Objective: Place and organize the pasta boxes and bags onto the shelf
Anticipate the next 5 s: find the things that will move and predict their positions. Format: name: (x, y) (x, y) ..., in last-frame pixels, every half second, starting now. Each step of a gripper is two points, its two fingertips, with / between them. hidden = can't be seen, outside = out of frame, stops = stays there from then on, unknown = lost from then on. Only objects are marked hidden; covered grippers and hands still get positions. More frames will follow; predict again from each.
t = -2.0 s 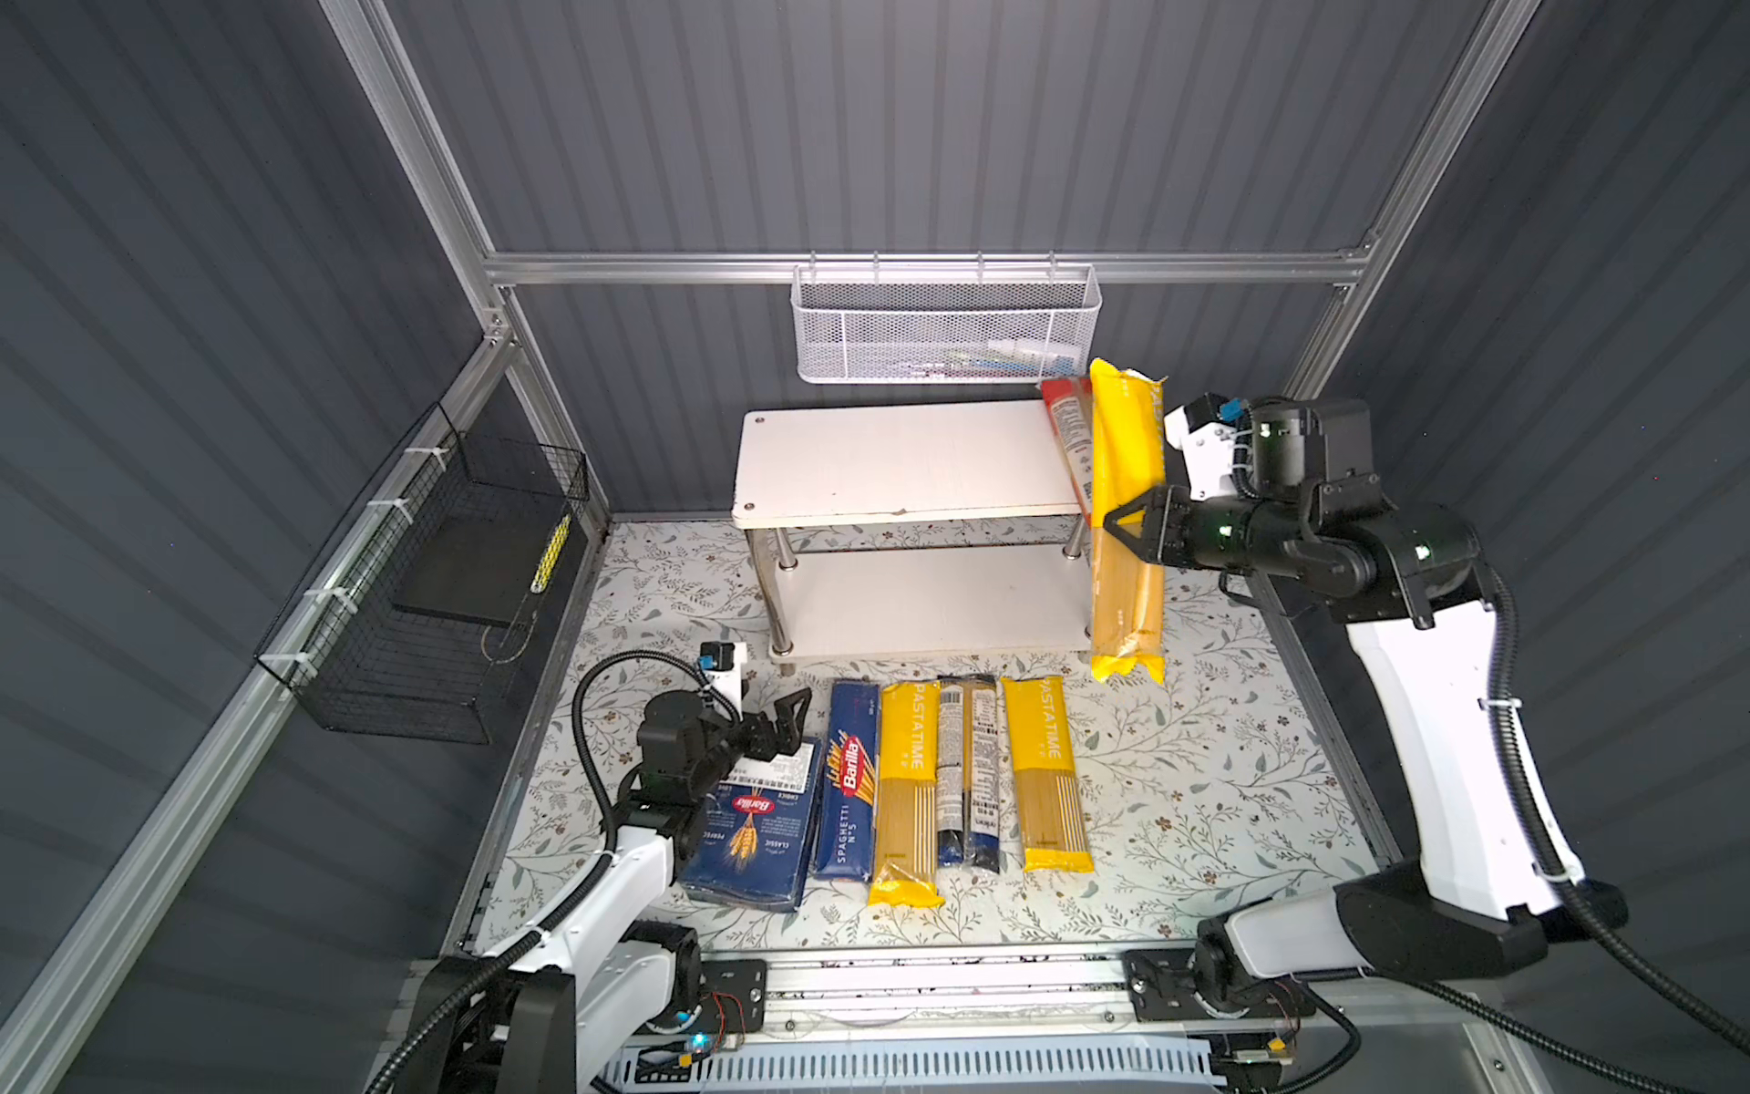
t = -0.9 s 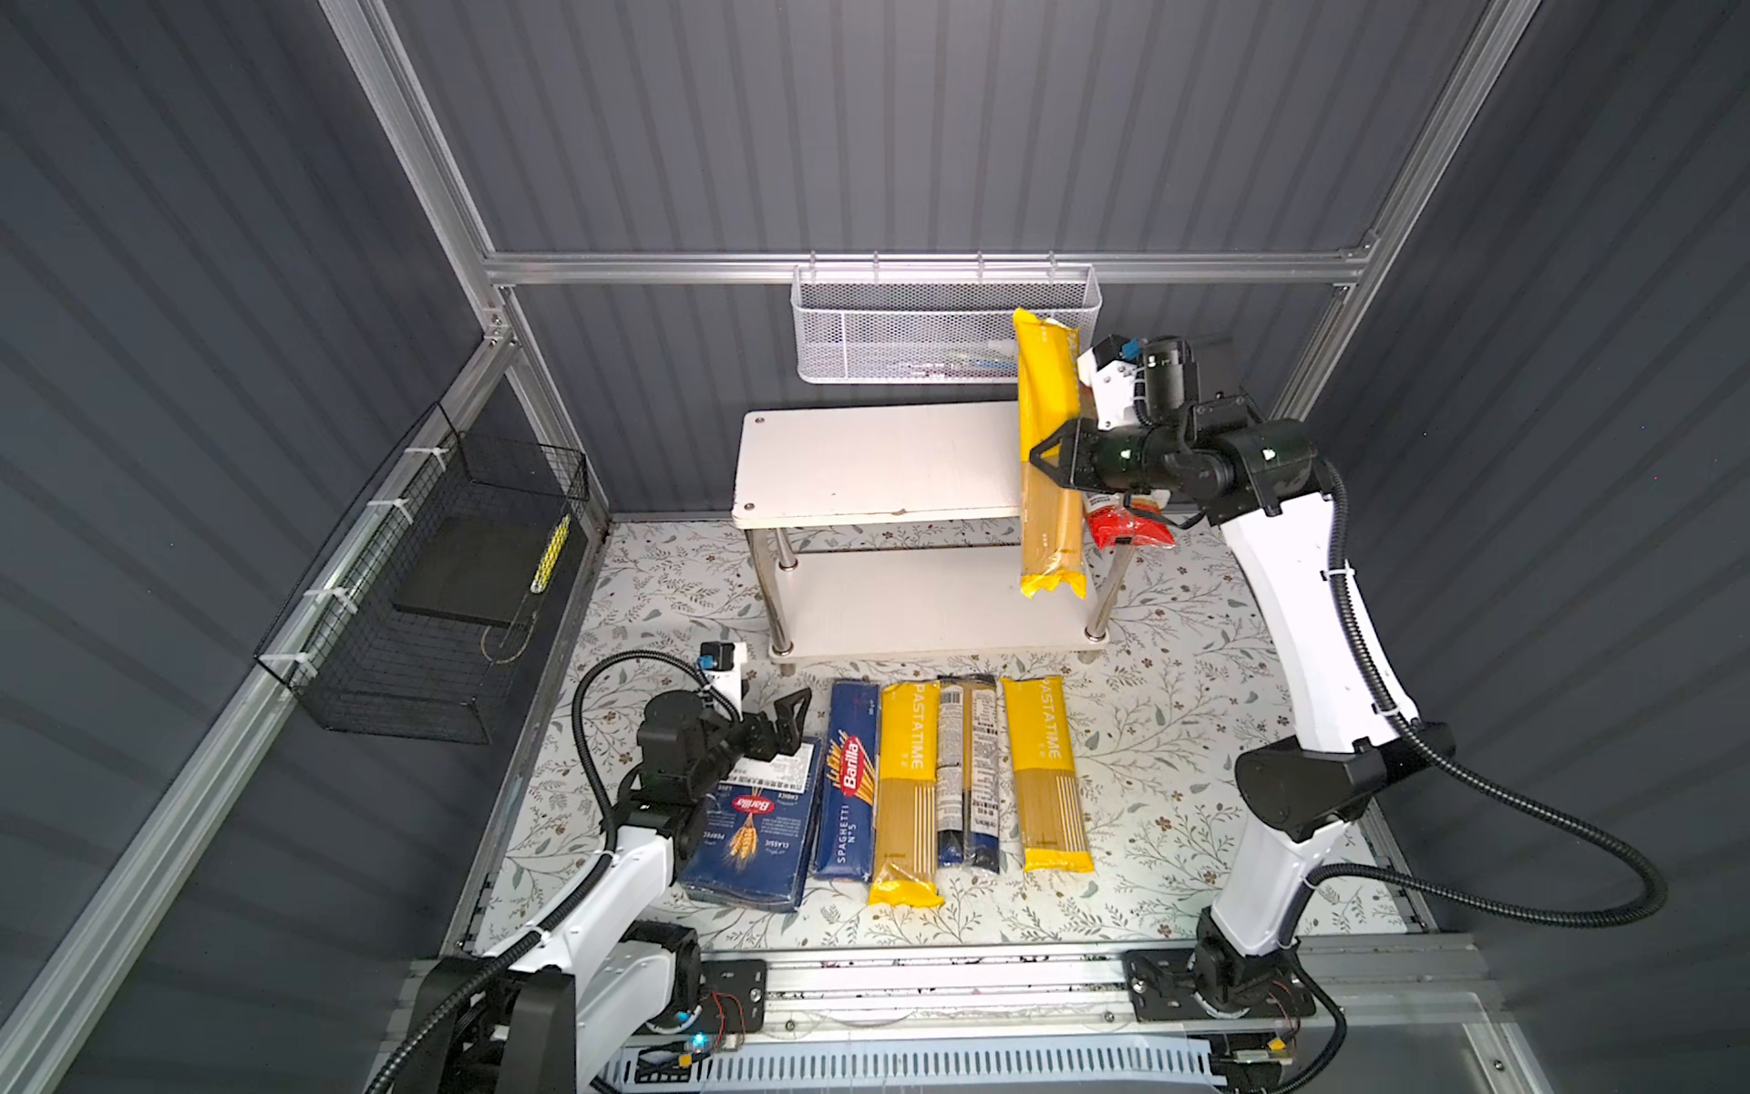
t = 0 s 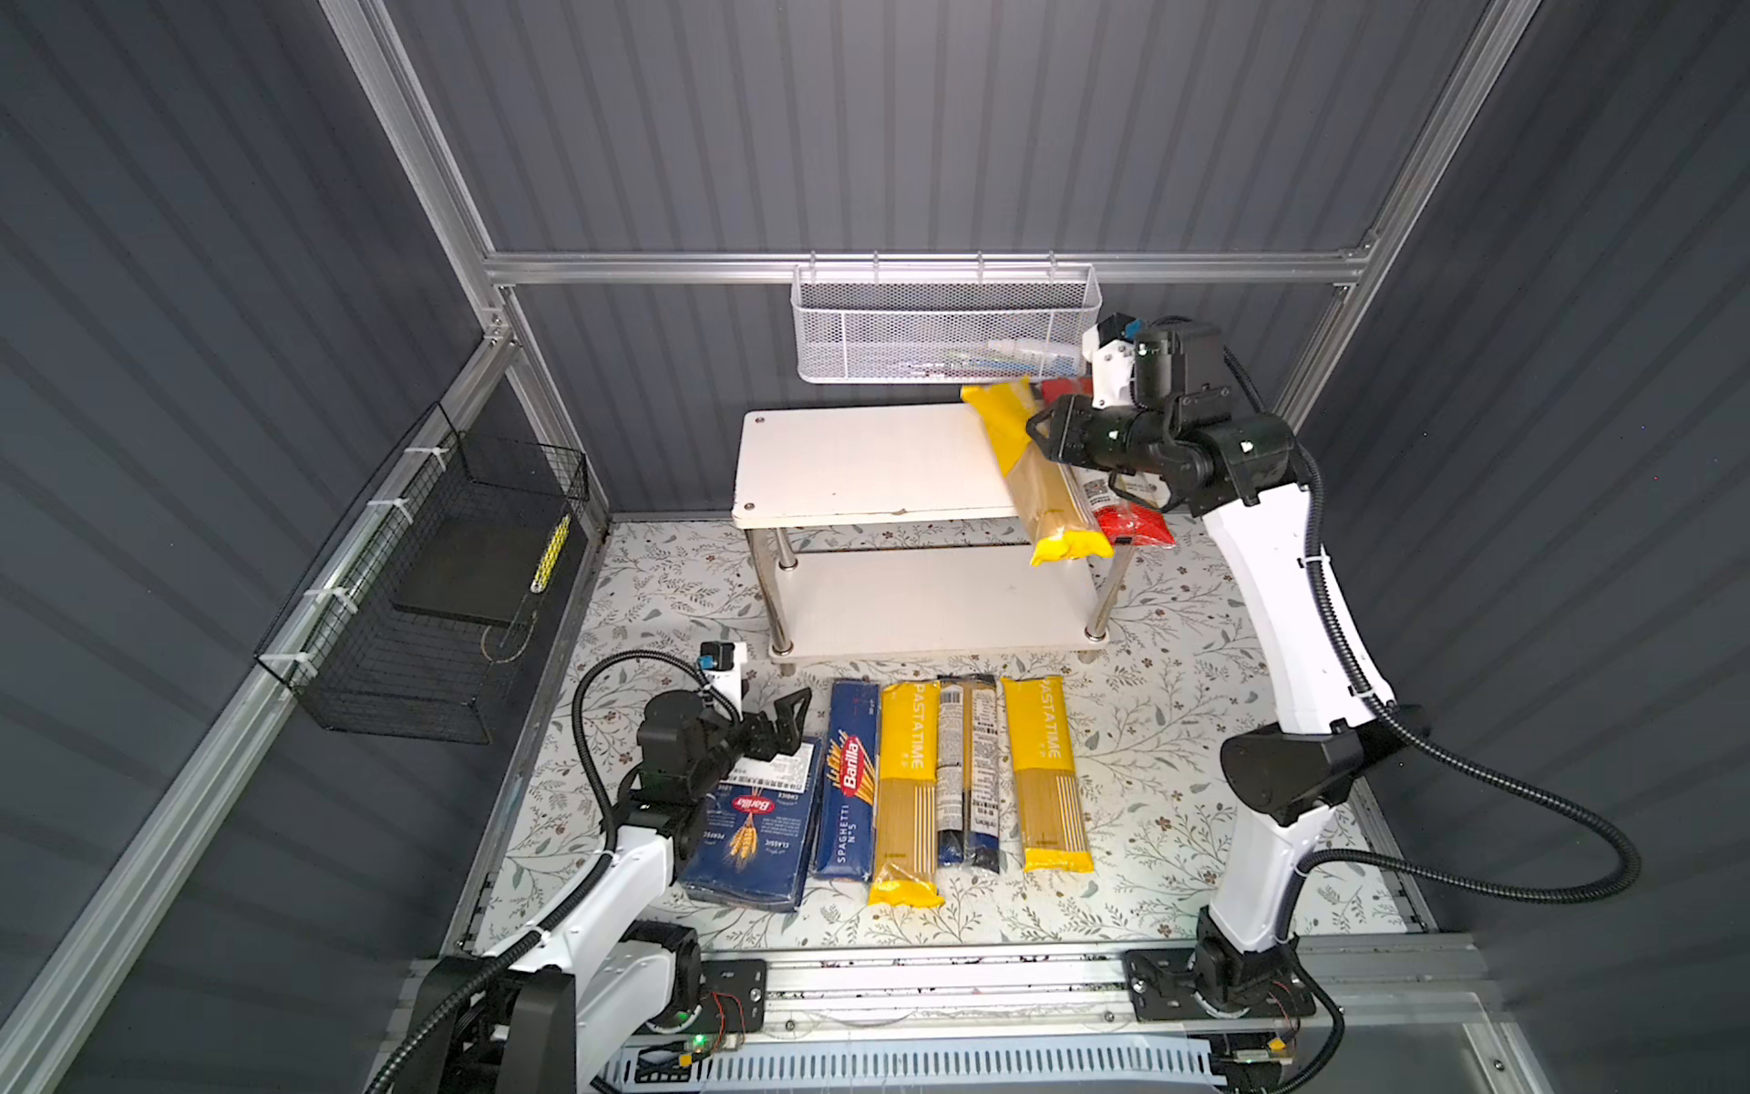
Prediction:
right gripper: (1025, 427)/(1055, 438) (1014, 429)/(1055, 442) (1020, 506)/(1071, 526) (1020, 586)/(1072, 602) (1010, 600)/(1058, 612) (994, 593)/(1040, 604) (980, 584)/(1027, 595) (979, 585)/(1025, 596) (998, 626)/(1049, 634) (1045, 672)/(1097, 682) (1050, 698)/(1099, 707)

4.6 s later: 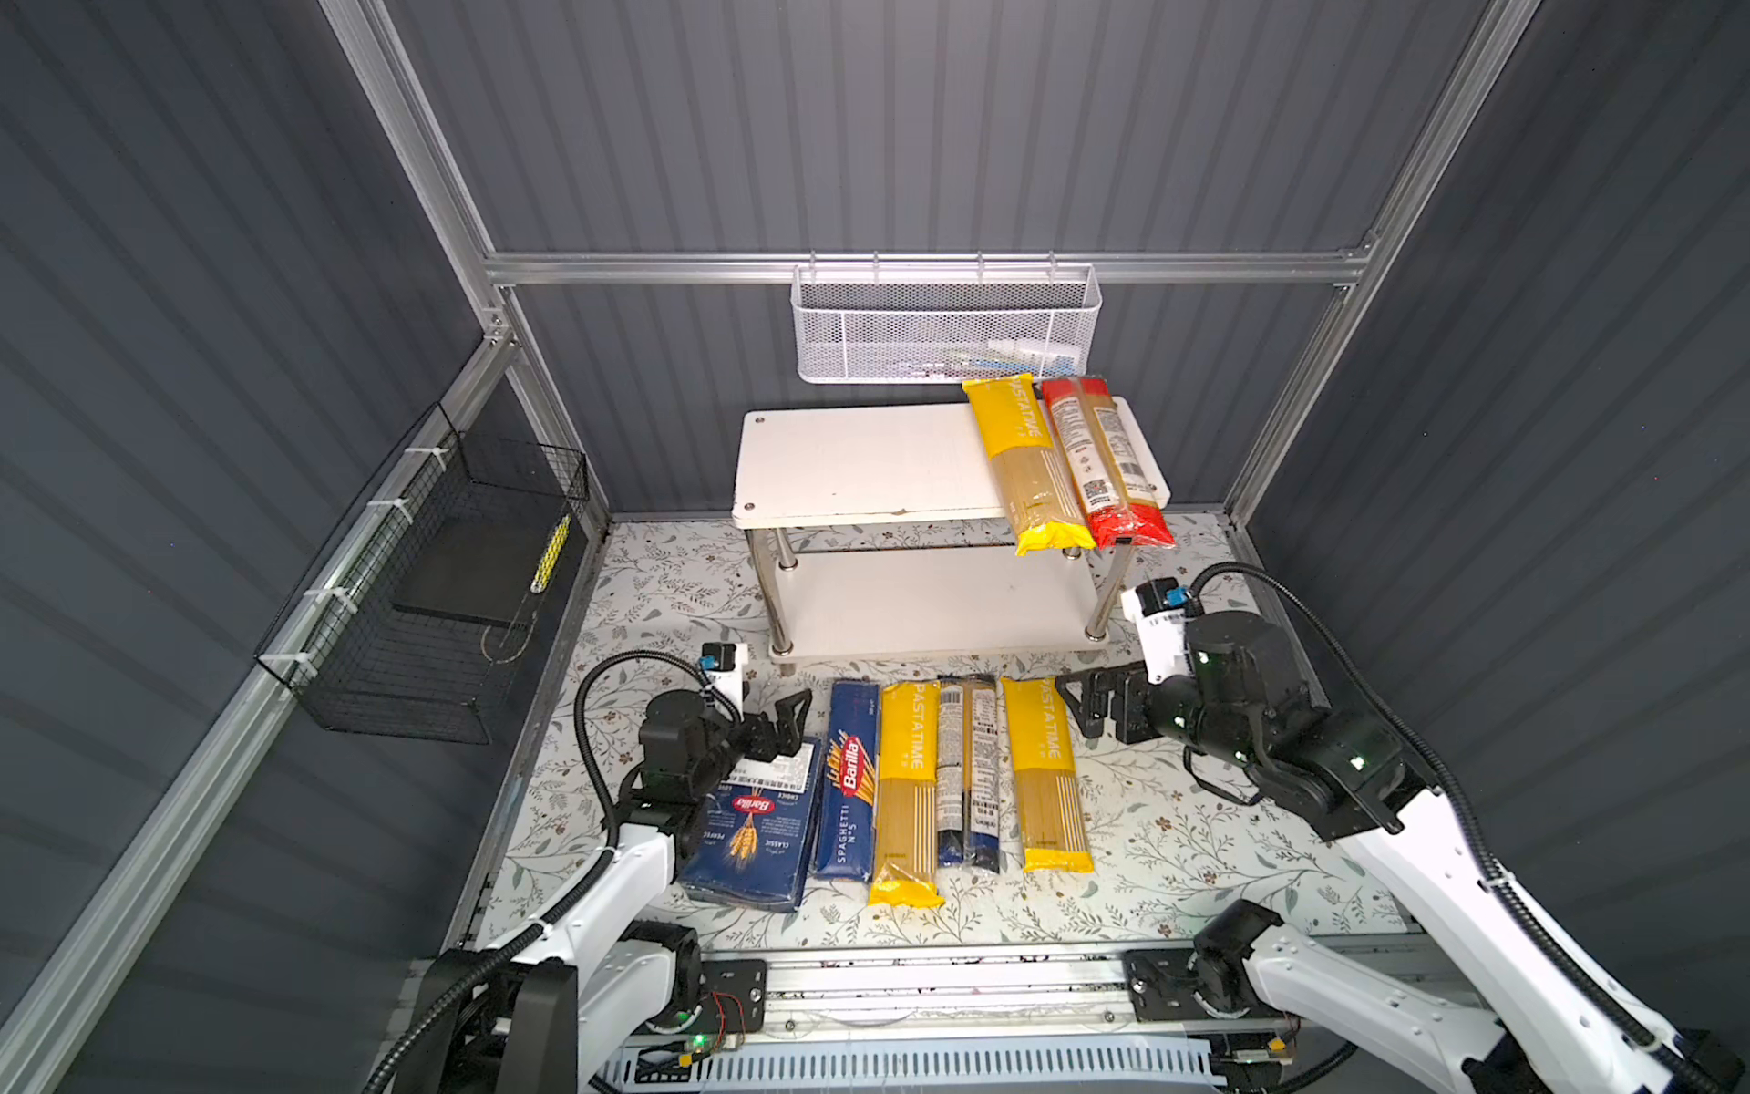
right gripper: (1055, 681)/(1107, 692) (1048, 702)/(1097, 711) (1041, 723)/(1087, 730) (1034, 744)/(1077, 749) (1016, 762)/(1067, 762) (1011, 769)/(1068, 769) (1007, 773)/(1069, 773) (1010, 769)/(1068, 769) stops

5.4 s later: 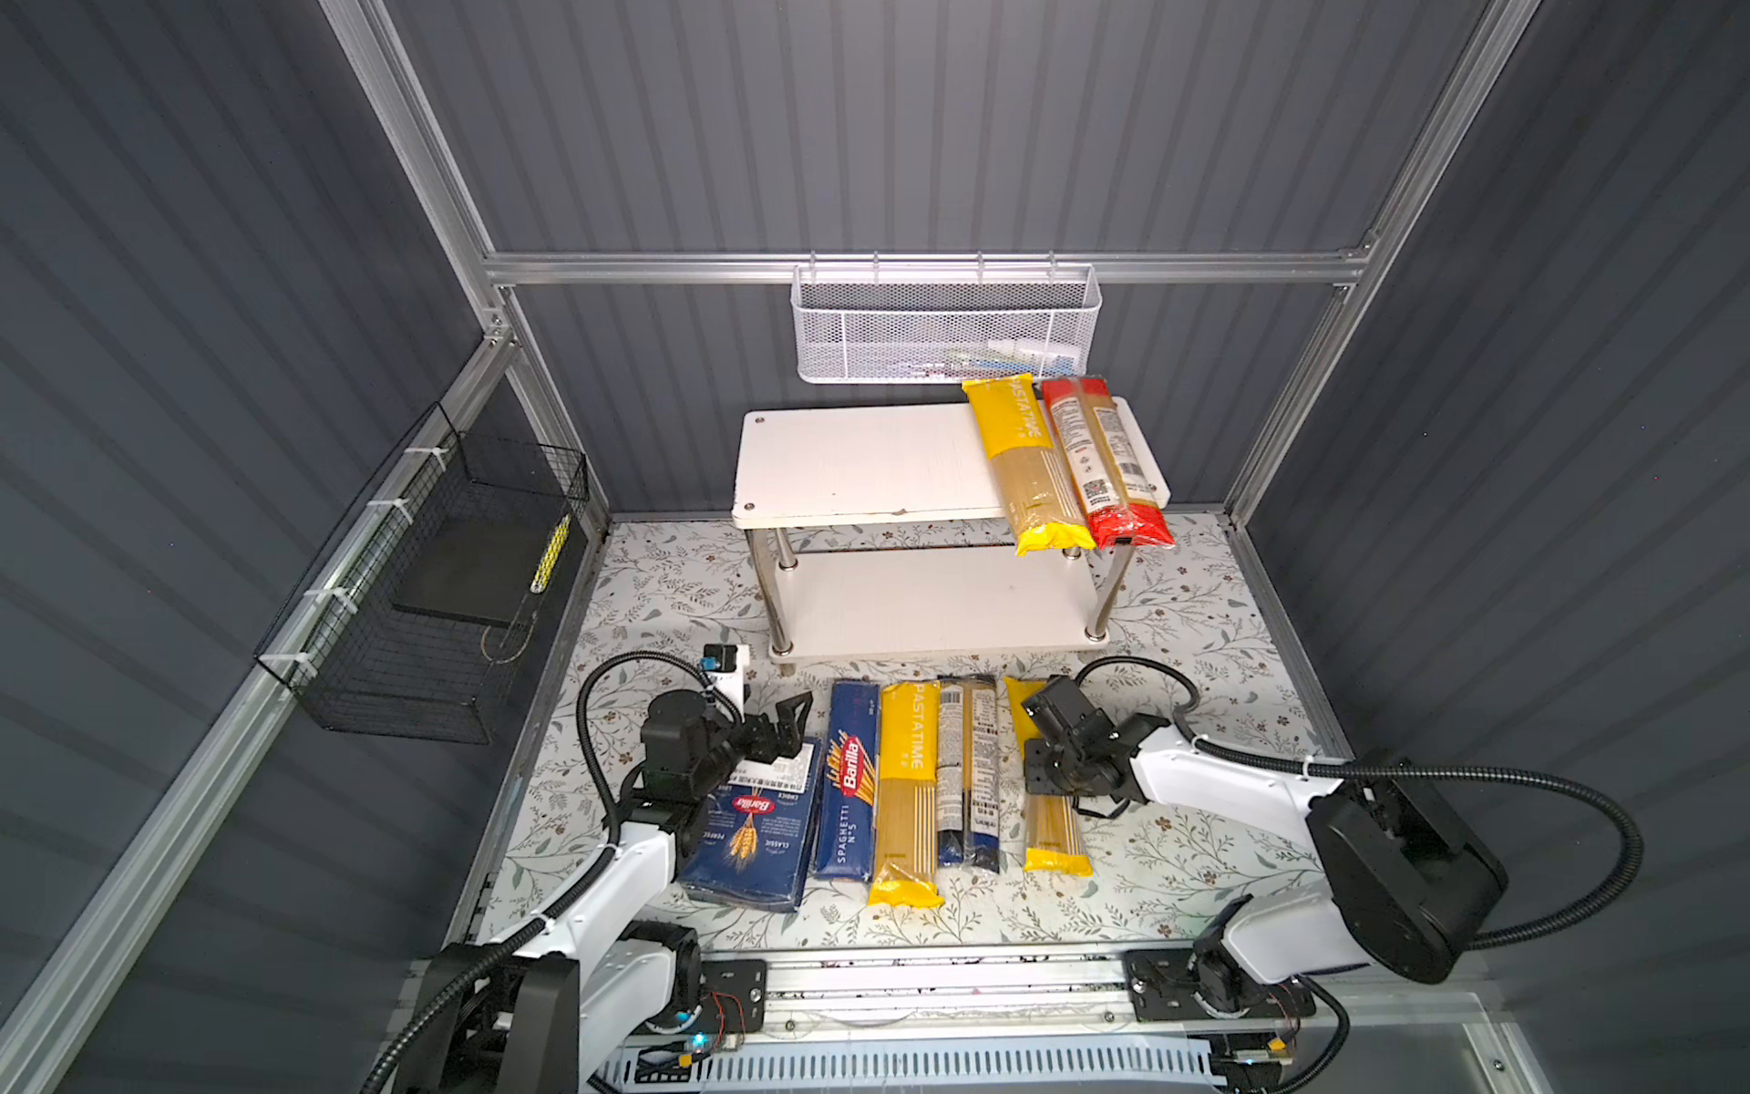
yellow spaghetti bag: (1047, 777) (1058, 785) (1050, 769) (1020, 728) (983, 725) (970, 690) (957, 660) (949, 620) (945, 550) (949, 499) (949, 473)
right gripper: (1025, 769)/(1069, 769) (1039, 779)/(1080, 779) (1031, 763)/(1072, 763) (1001, 722)/(1042, 725) (964, 717)/(1005, 720) (951, 682)/(992, 684) (937, 652)/(978, 655) (930, 616)/(971, 619) (926, 550)/(967, 554) (932, 500)/(970, 505) (931, 476)/(968, 480)

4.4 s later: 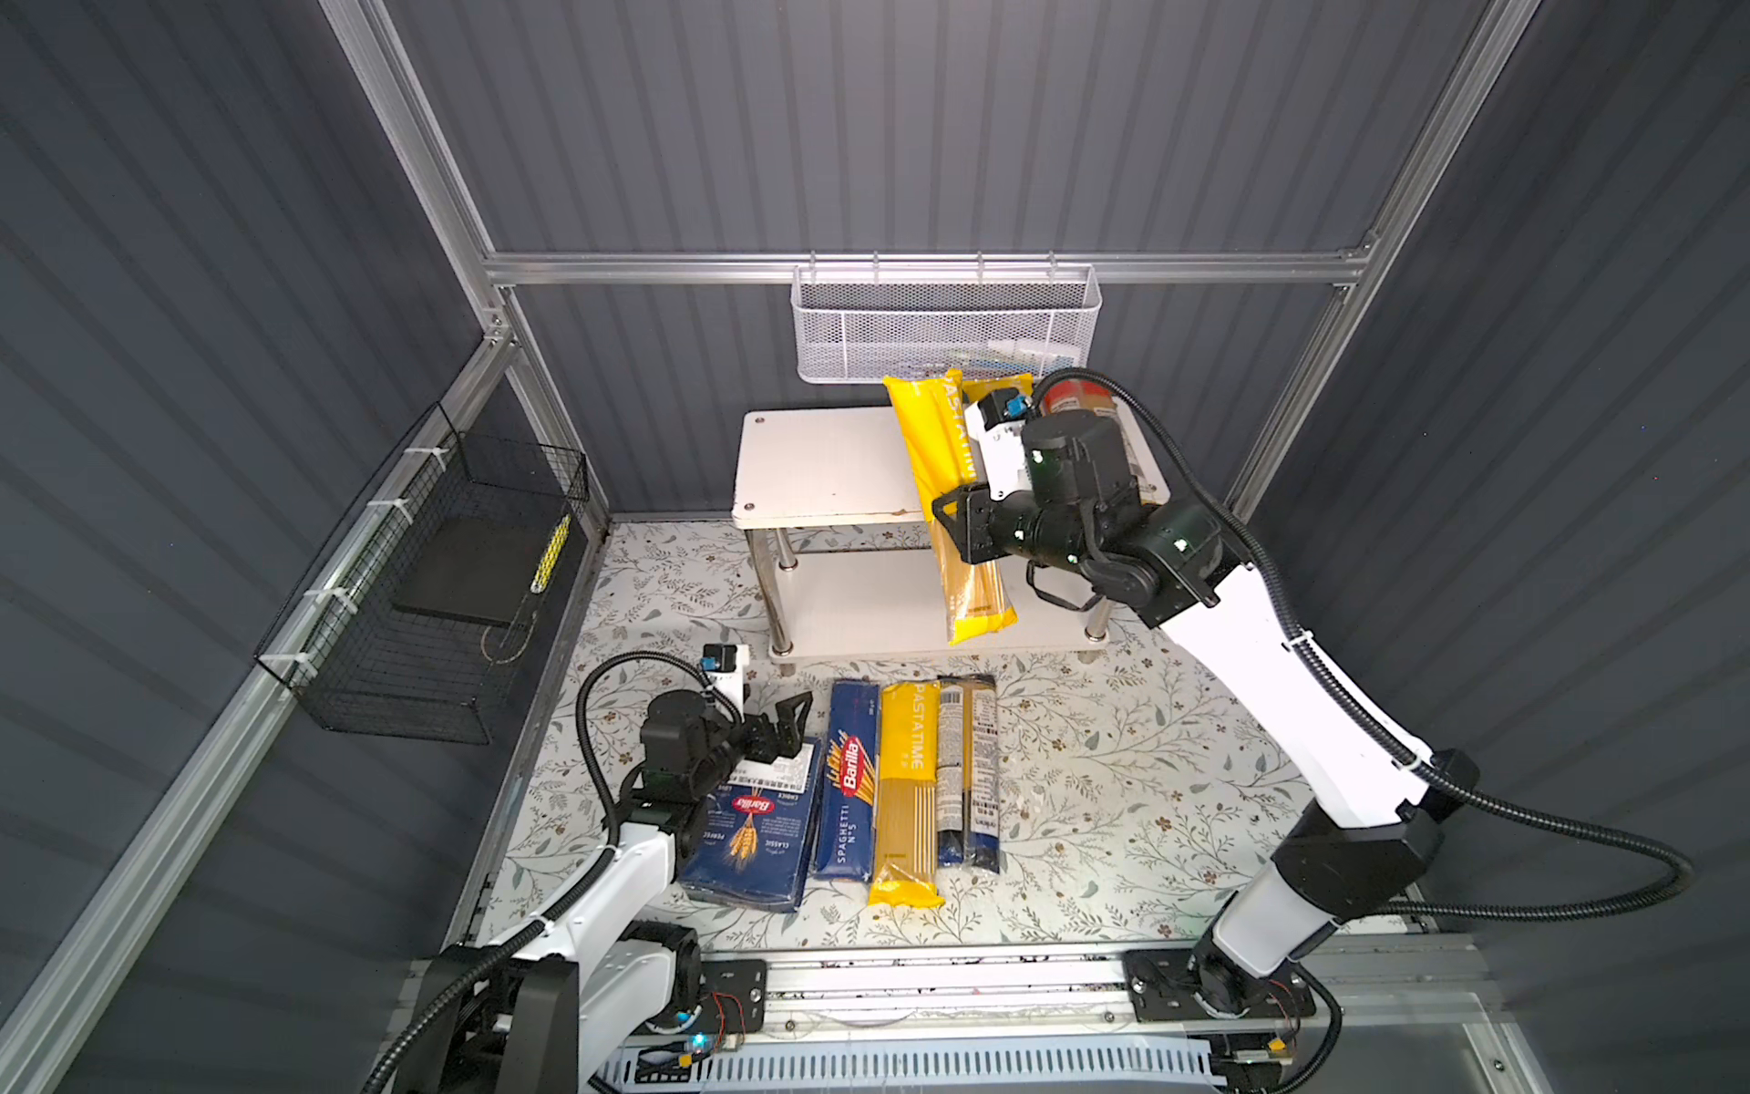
yellow spaghetti bag: (949, 506) (949, 480) (949, 454) (951, 440) (947, 452) (941, 468) stops
right gripper: (932, 506)/(971, 511) (931, 482)/(968, 486) (930, 458)/(966, 461) (930, 443)/(968, 446) (925, 441)/(963, 446) (922, 451)/(966, 462) (926, 546)/(975, 559) (949, 610)/(998, 618) (930, 599)/(979, 607) (907, 585)/(956, 591) (876, 569)/(923, 575)

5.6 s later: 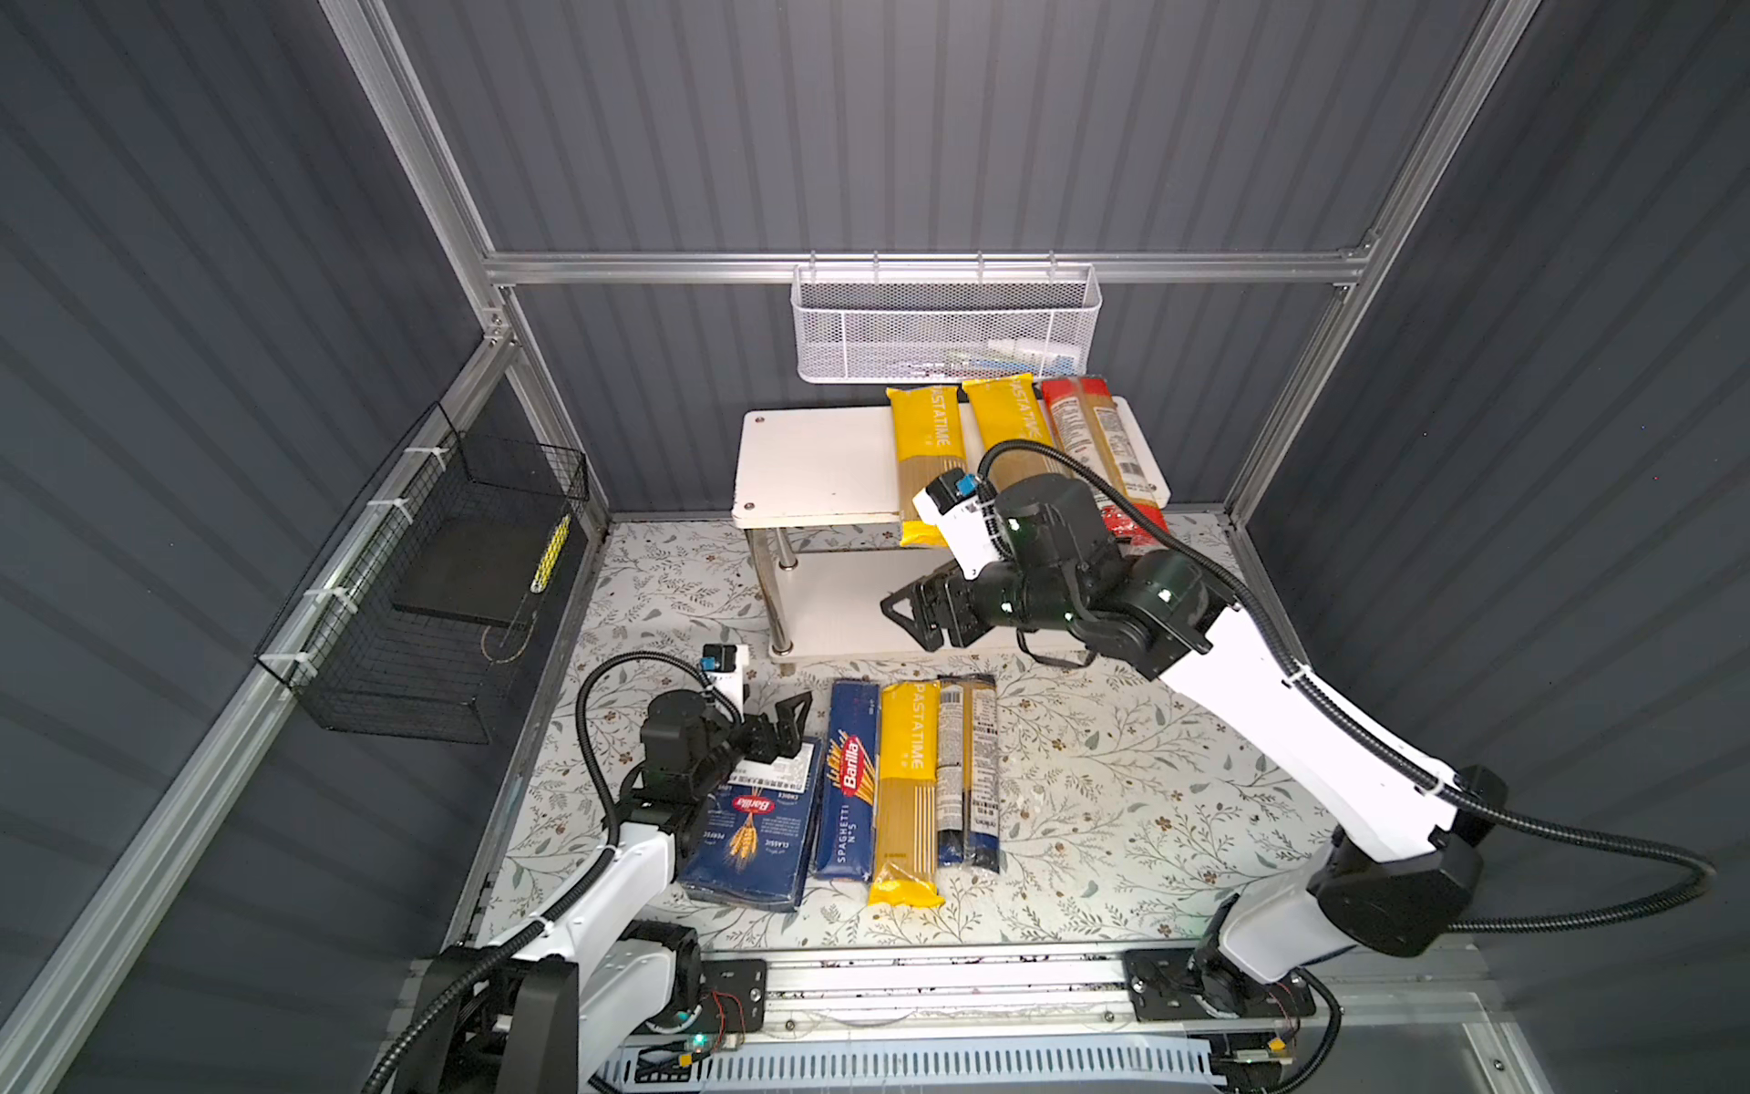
right gripper: (880, 604)/(927, 602) (917, 672)/(961, 670) (954, 739)/(994, 738) (963, 785)/(1004, 785) (948, 792)/(991, 792) (942, 786)/(990, 786) (969, 787)/(1014, 785) (1009, 783)/(1053, 783) (982, 778)/(1028, 778) (955, 777)/(1009, 775) (945, 773)/(1004, 770)

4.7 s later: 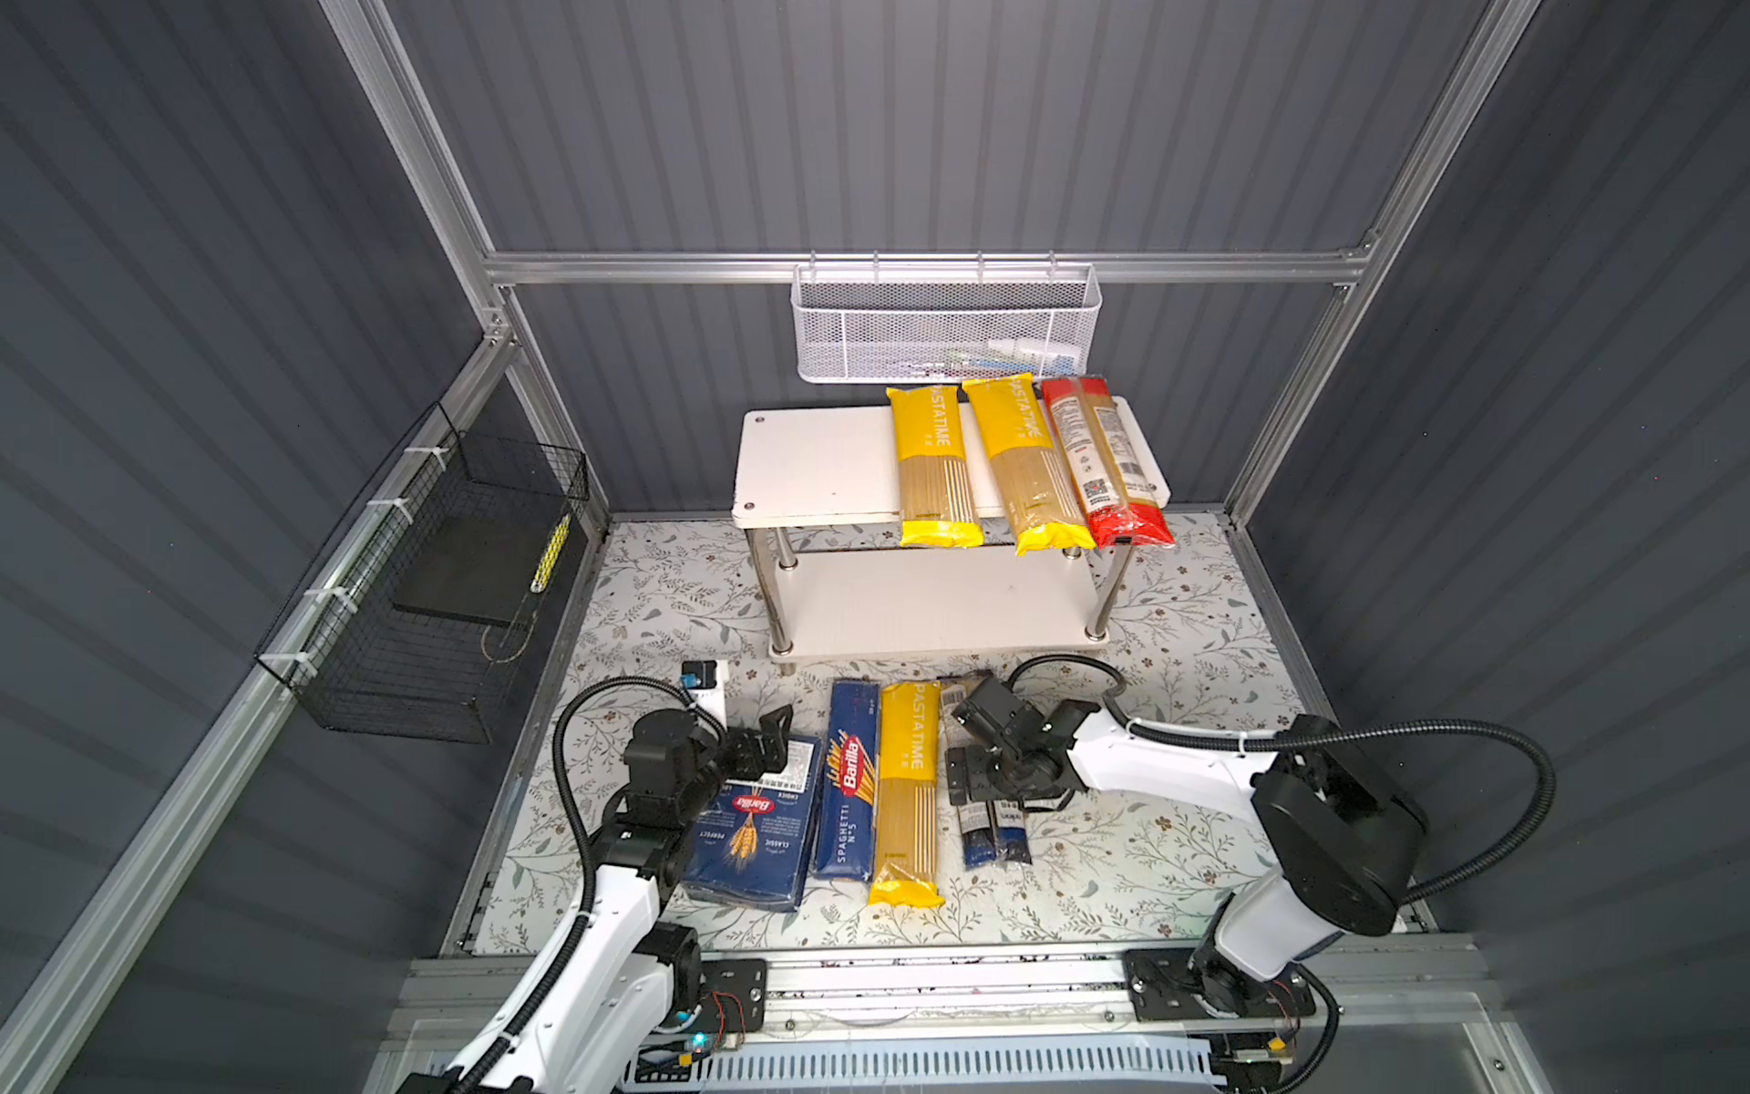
clear and blue spaghetti bag: (984, 769) (984, 769) (984, 769) (984, 769) (985, 768) (986, 766) (982, 765) (969, 762) (957, 759) (932, 745) (899, 724)
right gripper: (946, 777)/(1003, 774) (945, 771)/(1005, 768) (944, 764)/(1006, 762) (952, 763)/(1006, 760) (959, 764)/(1007, 761) (965, 765)/(1008, 762) (964, 764)/(1004, 761) (953, 759)/(993, 756) (942, 754)/(981, 751) (918, 741)/(957, 737) (886, 722)/(926, 717)

